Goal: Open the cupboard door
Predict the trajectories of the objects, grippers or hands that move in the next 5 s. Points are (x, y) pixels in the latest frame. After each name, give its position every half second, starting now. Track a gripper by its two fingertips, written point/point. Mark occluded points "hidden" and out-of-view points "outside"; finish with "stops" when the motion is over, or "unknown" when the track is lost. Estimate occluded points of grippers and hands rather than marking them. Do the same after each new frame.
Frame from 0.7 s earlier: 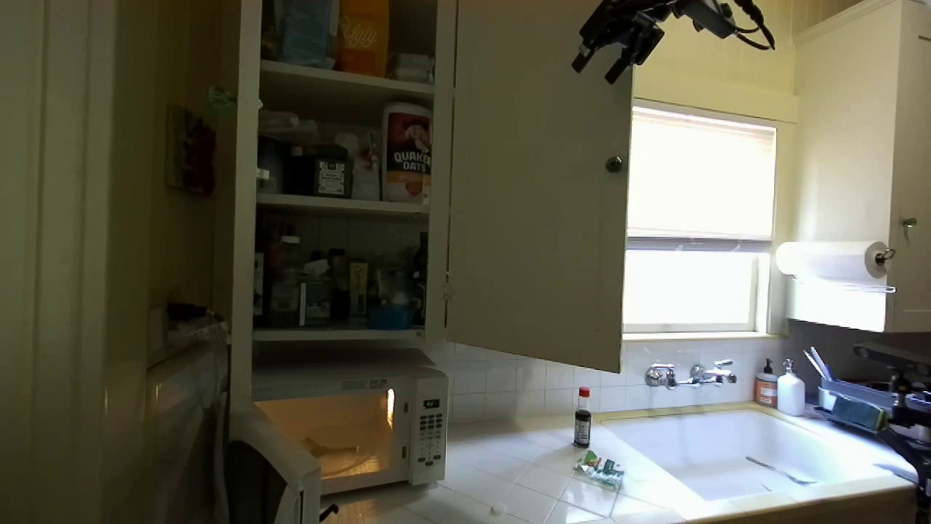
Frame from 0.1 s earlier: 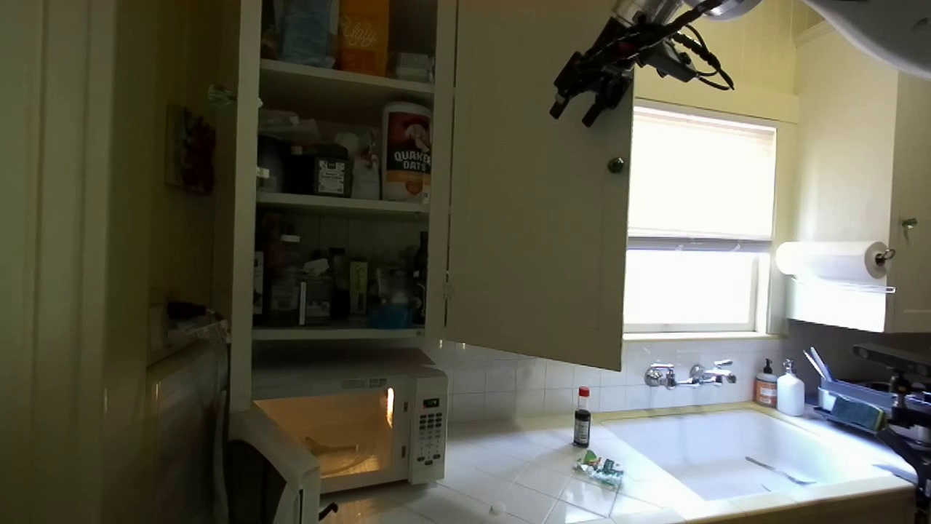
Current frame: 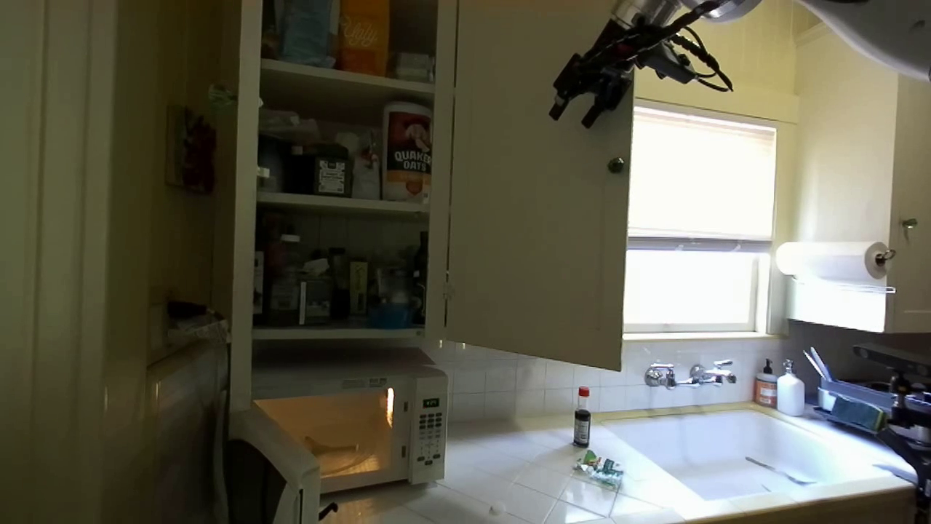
gripper: (585, 126)/(555, 119) (585, 127)/(555, 120) (582, 127)/(553, 121) (562, 131)/(538, 124) (534, 145)/(522, 133) (572, 87)/(564, 81) (612, 76)/(597, 79) (628, 86)/(609, 90) (658, 79)/(632, 75) (684, 84)/(655, 77) (698, 89)/(669, 78)

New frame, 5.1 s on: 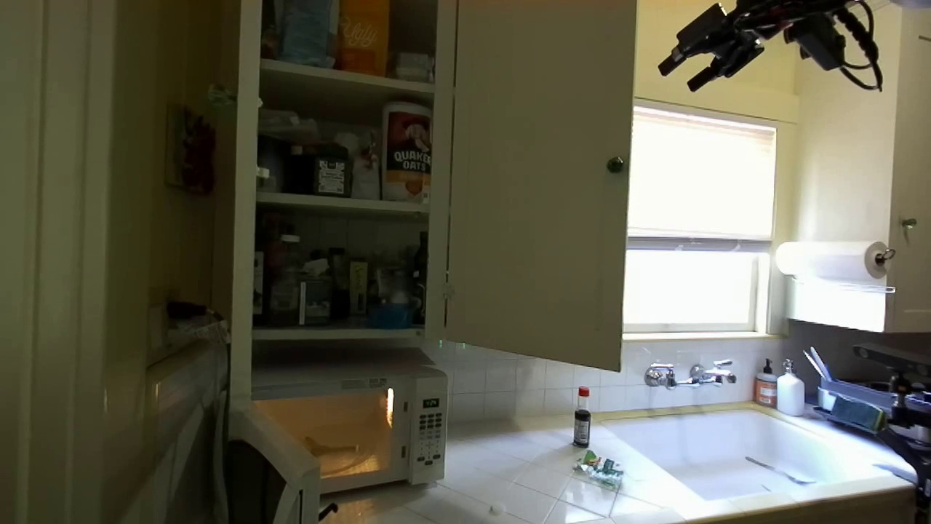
cream cupboard door with glass knob: (540, 178) (540, 178) (540, 178) (532, 180) (524, 182) (513, 184) (496, 186) stops
gripper: (687, 90)/(660, 76) (664, 96)/(639, 77) (650, 103)/(626, 81) (629, 111)/(608, 89) (609, 103)/(599, 70) (599, 75)/(604, 31) (630, 83)/(616, 58) (657, 136)/(631, 132) (667, 161)/(639, 165) (637, 173)/(611, 176) (547, 196)/(529, 201)

